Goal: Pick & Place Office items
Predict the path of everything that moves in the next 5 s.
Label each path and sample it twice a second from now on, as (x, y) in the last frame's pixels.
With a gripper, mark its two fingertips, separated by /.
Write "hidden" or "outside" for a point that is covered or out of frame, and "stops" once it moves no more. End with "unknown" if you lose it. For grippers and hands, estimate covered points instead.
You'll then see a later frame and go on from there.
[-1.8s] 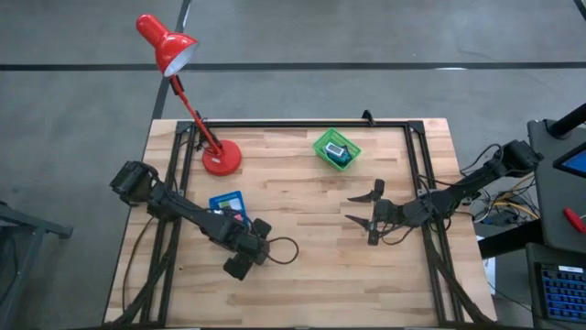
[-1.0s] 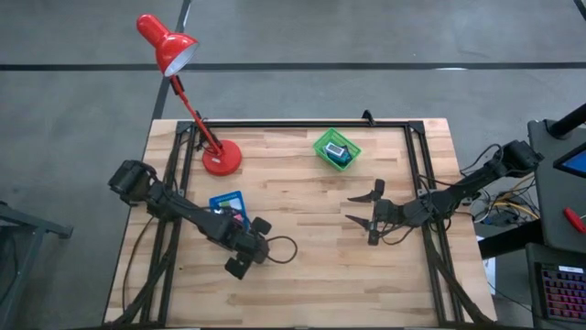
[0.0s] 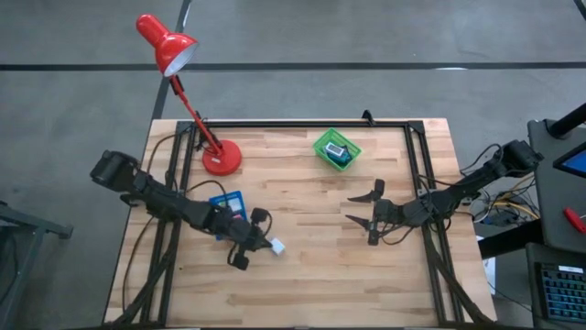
small white box: (277, 246) (277, 246) (278, 247) hidden hidden (282, 251) (284, 250) (287, 232) (289, 215) (291, 207) (292, 205)
robot's left gripper: (272, 246)/(272, 246) (274, 243)/(269, 251) (276, 238)/(267, 250) (279, 236)/(270, 248) (277, 240)/(271, 248) (281, 244)/(275, 252) (285, 245)/(279, 253) (290, 227)/(287, 237) (291, 210)/(290, 220) (292, 202)/(292, 214) (294, 199)/(293, 210)
robot's right gripper: (345, 216)/(347, 201) (345, 215)/(347, 201) (345, 216)/(348, 201) (345, 216)/(348, 201) (345, 216)/(348, 201) (346, 216)/(348, 201) (346, 216)/(348, 202) (346, 216)/(348, 201) (346, 211)/(349, 196) (344, 205)/(347, 190) (324, 183)/(334, 170)

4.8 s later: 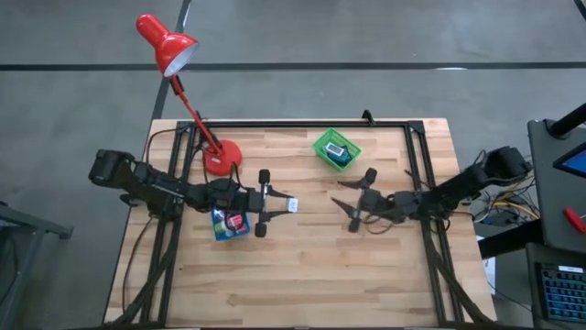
robot's right gripper: (332, 199)/(337, 184) (311, 193)/(320, 178) (304, 214)/(312, 190) (313, 215)/(317, 190) (301, 215)/(306, 190) (300, 212)/(304, 186) (300, 213)/(303, 188) (292, 213)/(295, 189) (292, 209)/(295, 188) (292, 205)/(295, 190) (288, 205)/(289, 193)

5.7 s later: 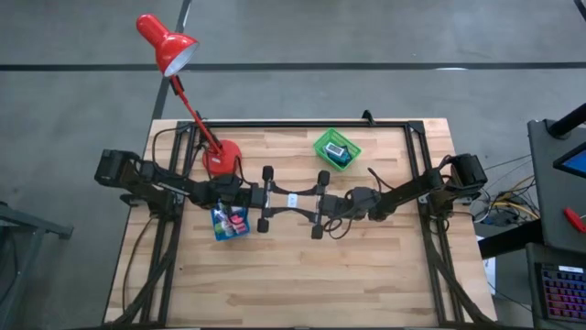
small white box: (292, 200) (292, 200) (292, 201) (291, 201) (291, 201) (291, 189) (291, 190) (288, 191) (265, 198) (240, 202) (233, 203)
robot's left gripper: (297, 196)/(296, 207) (297, 196)/(296, 207) (297, 197)/(296, 208) (298, 194)/(296, 216) (289, 198)/(288, 218) (287, 199)/(286, 219) (283, 192)/(283, 213) (260, 176)/(263, 197) (243, 166)/(248, 188) (224, 152)/(232, 173) (214, 146)/(224, 167)
robot's right gripper: (288, 205)/(290, 194) (288, 206)/(290, 194) (288, 206)/(289, 195) (288, 207)/(289, 196) (288, 206)/(289, 194) (288, 193)/(291, 182) (288, 194)/(290, 183) (287, 195)/(289, 184) (259, 205)/(260, 194) (241, 206)/(240, 196) (231, 210)/(229, 200)

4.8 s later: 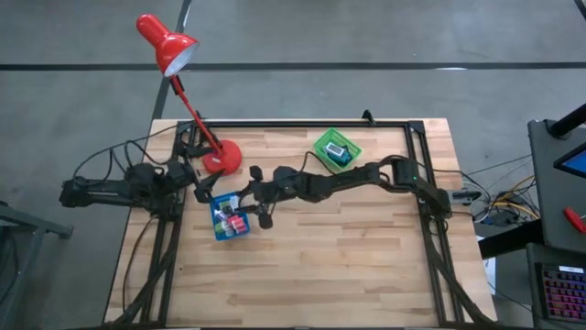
robot's left gripper: (216, 147)/(226, 168) (215, 148)/(225, 168) (216, 148)/(225, 168) (216, 148)/(225, 168) (216, 148)/(225, 168) (216, 148)/(226, 169) (219, 152)/(227, 172) (222, 156)/(229, 177) (231, 166)/(236, 187) (233, 174)/(236, 196) (229, 180)/(229, 201)
robot's right gripper: (235, 207)/(234, 197) (227, 213)/(225, 203) (228, 217)/(226, 208) (229, 220)/(227, 205) (229, 221)/(226, 203) (223, 216)/(220, 197) (229, 217)/(226, 198) (258, 208)/(256, 188) (298, 201)/(298, 180) (336, 204)/(336, 183) (354, 205)/(353, 185)

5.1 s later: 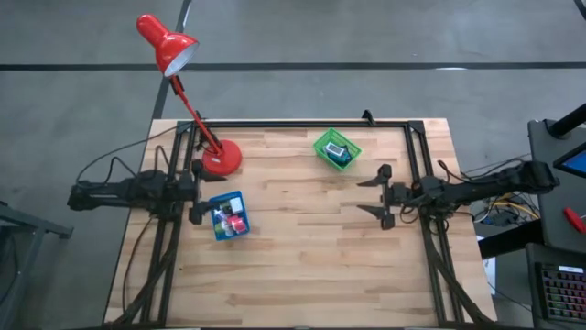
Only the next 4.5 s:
robot's left gripper: (227, 180)/(227, 201) (226, 178)/(226, 199) (226, 175)/(227, 196) (224, 169)/(229, 188) (224, 165)/(230, 183) (228, 174)/(230, 192) (230, 177)/(232, 196) (232, 185)/(231, 205) stops
robot's right gripper: (356, 205)/(356, 185) (359, 208)/(358, 188) (368, 206)/(366, 189) (373, 203)/(372, 189) (372, 196)/(373, 182) (374, 204)/(373, 190) (373, 203)/(372, 188) stops

